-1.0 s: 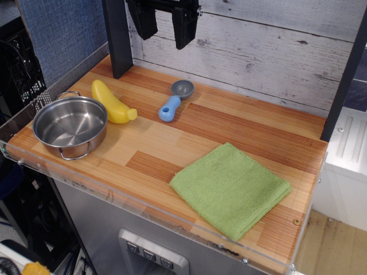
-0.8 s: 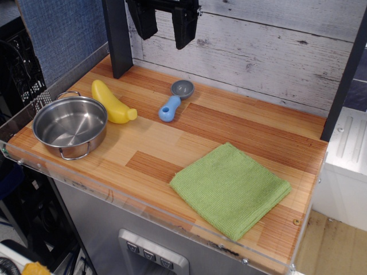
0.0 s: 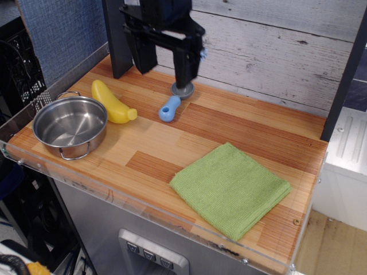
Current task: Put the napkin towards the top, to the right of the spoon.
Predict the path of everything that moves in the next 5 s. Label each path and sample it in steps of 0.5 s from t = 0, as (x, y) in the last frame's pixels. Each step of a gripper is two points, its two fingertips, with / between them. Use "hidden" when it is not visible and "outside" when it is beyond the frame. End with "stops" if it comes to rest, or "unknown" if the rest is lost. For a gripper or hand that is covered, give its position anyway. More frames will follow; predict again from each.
green folded cloth napkin: (231, 190) (231, 190) (231, 190) (233, 186) (236, 182) (241, 175) (251, 163) (256, 144) (261, 126) (251, 131) (245, 133)
black robot gripper: (146, 72)/(182, 87) (151, 124)/(193, 142) (186, 154)/(229, 176) (196, 169)/(236, 188) (205, 184)/(243, 200) (211, 175)/(247, 195) (222, 162)/(257, 182) (228, 145)/(263, 161) (234, 127)/(269, 140) (230, 105)/(268, 116) (228, 83)/(268, 93)

